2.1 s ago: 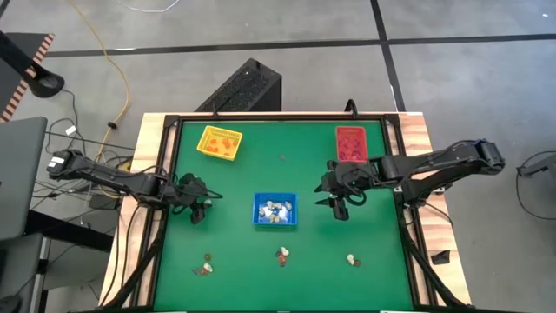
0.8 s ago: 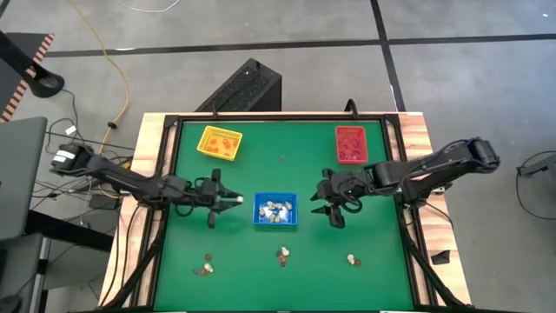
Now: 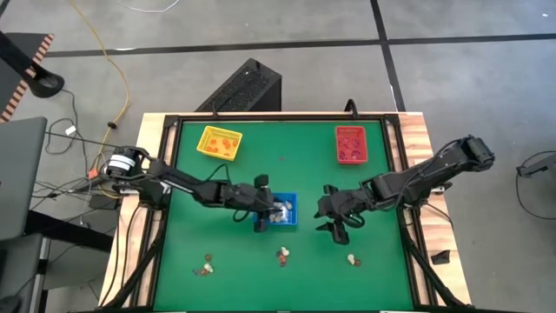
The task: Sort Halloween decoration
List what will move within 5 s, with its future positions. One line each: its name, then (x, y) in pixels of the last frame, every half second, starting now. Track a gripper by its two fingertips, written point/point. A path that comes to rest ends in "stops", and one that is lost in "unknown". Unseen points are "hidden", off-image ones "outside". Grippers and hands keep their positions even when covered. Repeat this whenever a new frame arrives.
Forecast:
small purple spider: (278, 254) (278, 254) hidden hidden hidden (283, 256) (270, 213) (262, 184) (285, 197) (300, 200) (308, 203)
robot's left gripper: (283, 203)/(283, 210) (287, 238)/(284, 248) (287, 255)/(285, 265) (282, 249)/(281, 259) (282, 250)/(281, 259) (285, 258)/(285, 258) (275, 212)/(275, 213) (264, 185)/(264, 185) (286, 200)/(286, 200) (302, 195)/(302, 195) (305, 204)/(305, 204)
robot's right gripper: (316, 229)/(315, 218) (317, 231)/(316, 220) (335, 256)/(331, 243) (345, 266)/(341, 254) (344, 265)/(340, 253) (343, 261)/(340, 249) (343, 260)/(340, 248) (344, 254)/(341, 242) (346, 220)/(347, 207) (332, 211)/(331, 198) (310, 209)/(310, 197)

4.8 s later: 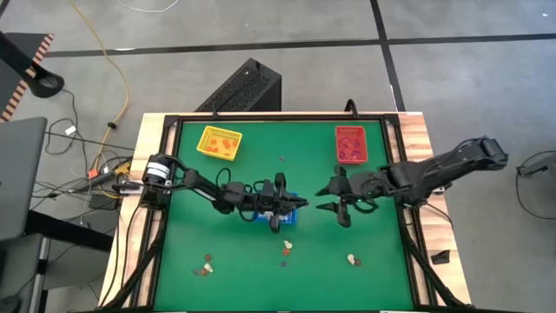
small purple spider: (308, 203) (308, 203) (308, 203) (308, 204) (310, 206) hidden hidden hidden (351, 150) stops
robot's left gripper: (305, 203)/(305, 203) (306, 205)/(306, 205) (306, 202)/(306, 202) (306, 199)/(306, 201) (290, 184)/(292, 193) (277, 183)/(279, 192) (278, 186)/(280, 196) (280, 191)/(281, 201) stops
robot's right gripper: (317, 207)/(317, 195) (306, 211)/(304, 199) (305, 212)/(303, 200) (304, 207)/(304, 203) (318, 196)/(318, 193) (345, 151)/(348, 148) (348, 149)/(357, 141) (335, 172)/(341, 162) (328, 227)/(328, 212) (298, 269)/(293, 254) (285, 272)/(281, 258)

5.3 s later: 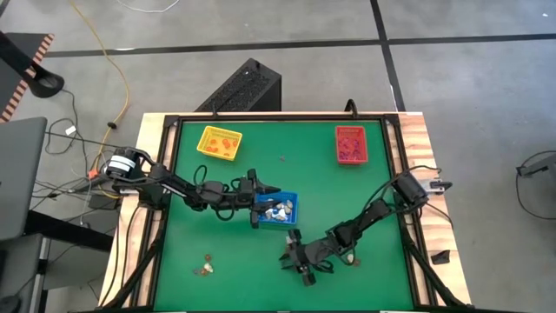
small purple spider: (282, 264) (288, 257) (322, 205) hidden hidden hidden (347, 154) stops
small white skull: (351, 259) (351, 259) (351, 259) (351, 259) (351, 259) (351, 259) (351, 259) hidden hidden (342, 251) (296, 222)
small orange pumpkin: (357, 263) (357, 263) (357, 263) (357, 263) (357, 263) (357, 263) (357, 263) hidden hidden hidden (372, 263)
robot's left gripper: (281, 191)/(282, 201) (281, 191)/(282, 201) (281, 192)/(282, 202) (281, 192)/(282, 201) (281, 192)/(282, 202) (289, 229)/(285, 240) (296, 235)/(292, 246) (296, 230)/(293, 242) (295, 232)/(292, 243) (295, 232)/(291, 243) (289, 220)/(287, 231)
robot's right gripper: (282, 268)/(279, 259) (285, 264)/(285, 264) (321, 207)/(321, 207) (350, 143)/(351, 142) (356, 140)/(359, 137) (338, 167)/(342, 159) (353, 235)/(355, 227) (352, 258)/(356, 252) (349, 261)/(353, 256) (348, 261)/(351, 256) (293, 226)/(295, 220)

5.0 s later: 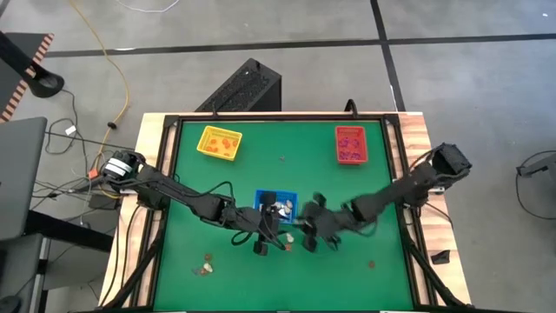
small white skull: (296, 222) (285, 207) (281, 209) stops
robot's left gripper: (289, 220)/(287, 231) (268, 203)/(269, 214) (248, 224)/(250, 234) (218, 248)/(224, 255) (208, 253)/(215, 259) (206, 254)/(213, 260) (205, 254)/(212, 260) (204, 256)/(211, 262) (206, 255)/(210, 260) (228, 243)/(230, 246) (237, 178)/(240, 181)
robot's right gripper: (293, 226)/(295, 220) (283, 206)/(285, 198) (313, 223)/(313, 213) (324, 243)/(323, 233) stops

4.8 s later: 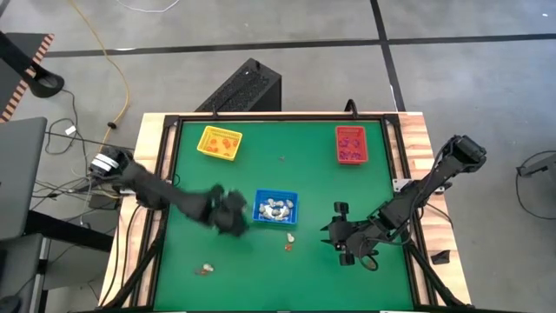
small white skull: (208, 267) (208, 267) (208, 267) (208, 267) hidden hidden hidden hidden hidden (258, 226) (262, 220)
robot's left gripper: (240, 208)/(242, 211) (227, 151)/(230, 154) (218, 142)/(225, 146) (234, 193)/(238, 200) (217, 259)/(219, 270) (211, 268)/(212, 280) (209, 261)/(209, 273) (209, 262)/(210, 273) (210, 265)/(210, 272) (238, 241)/(238, 246) (272, 207)/(273, 213)
robot's right gripper: (322, 241)/(322, 231) (328, 247)/(328, 237) (335, 255)/(334, 244) (338, 250)/(337, 239) (328, 238)/(328, 228) (321, 226)/(321, 216) (318, 225)/(319, 215) (319, 226)/(319, 217) (319, 227)/(320, 218) (320, 230)/(320, 220) (322, 235)/(322, 225)

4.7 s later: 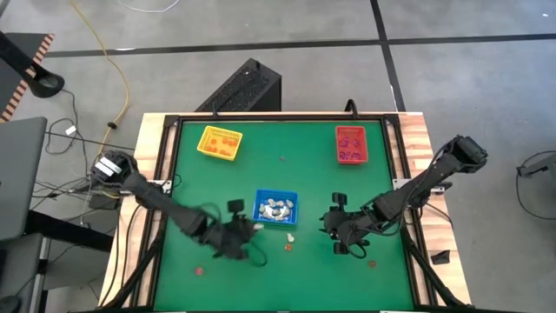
small white skull: (258, 226) (265, 216) (273, 207) stops
robot's left gripper: (258, 224)/(258, 229) (271, 201)/(272, 210) (244, 243)/(244, 254) (208, 270)/(208, 282) (201, 267)/(202, 279) (201, 265)/(202, 277) (208, 264)/(208, 269) (241, 207)/(242, 212) (228, 138)/(231, 142) (222, 136)/(227, 141) (240, 134)/(246, 142)
robot's right gripper: (320, 230)/(320, 221) (324, 238)/(323, 228) (325, 237)/(324, 227) (324, 237)/(323, 227) (322, 238)/(321, 228) (322, 238)/(321, 228) (322, 239)/(322, 229) (323, 238)/(322, 228) (323, 233)/(322, 223) (319, 221)/(319, 212) (297, 163)/(299, 157)

